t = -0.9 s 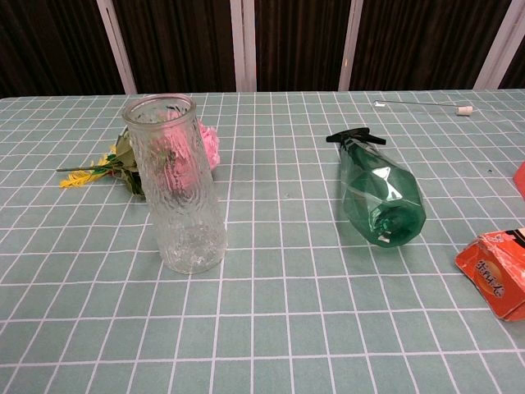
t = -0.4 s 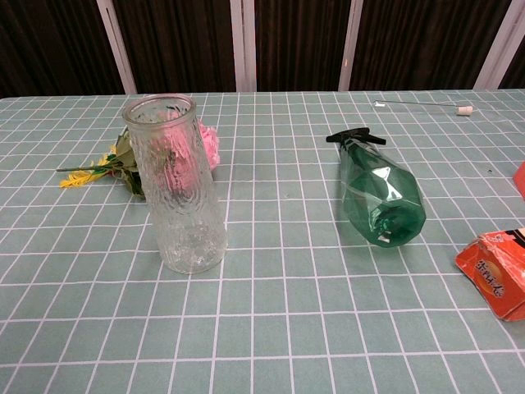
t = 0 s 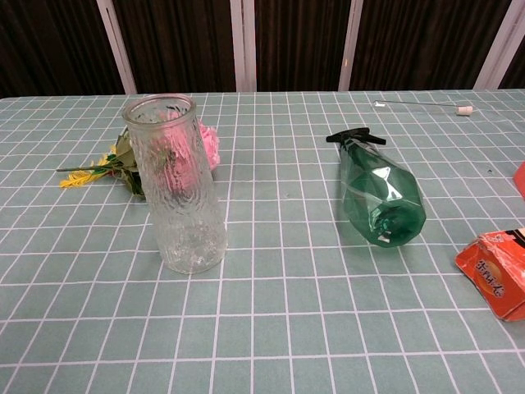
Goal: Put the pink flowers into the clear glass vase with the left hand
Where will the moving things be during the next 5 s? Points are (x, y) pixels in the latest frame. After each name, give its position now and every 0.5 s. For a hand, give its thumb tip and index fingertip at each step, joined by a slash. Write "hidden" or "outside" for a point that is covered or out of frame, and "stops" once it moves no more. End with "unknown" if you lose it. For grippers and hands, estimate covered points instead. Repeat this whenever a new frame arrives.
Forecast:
pink flower bouquet: (157, 156) (157, 156) (157, 156) (157, 156) (157, 156) (160, 153) (166, 147) (162, 140) (148, 89) (72, 4) (100, 4)
left robot hand: outside outside (22, 153)/(72, 85) (91, 176)/(146, 110) (132, 184)/(177, 120) (147, 188)/(179, 139) (153, 177)/(171, 148) (150, 169)/(165, 144) (138, 133)/(148, 92) outside outside

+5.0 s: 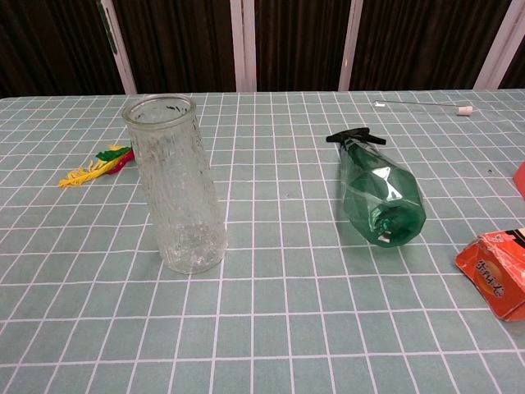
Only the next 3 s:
pink flower bouquet: (100, 4) (146, 4) (148, 8) (160, 43) (157, 53) (156, 59) (156, 59)
left robot hand: outside outside outside (148, 32)/(134, 8) (69, 77)/(100, 9) (22, 104)/(79, 10) outside

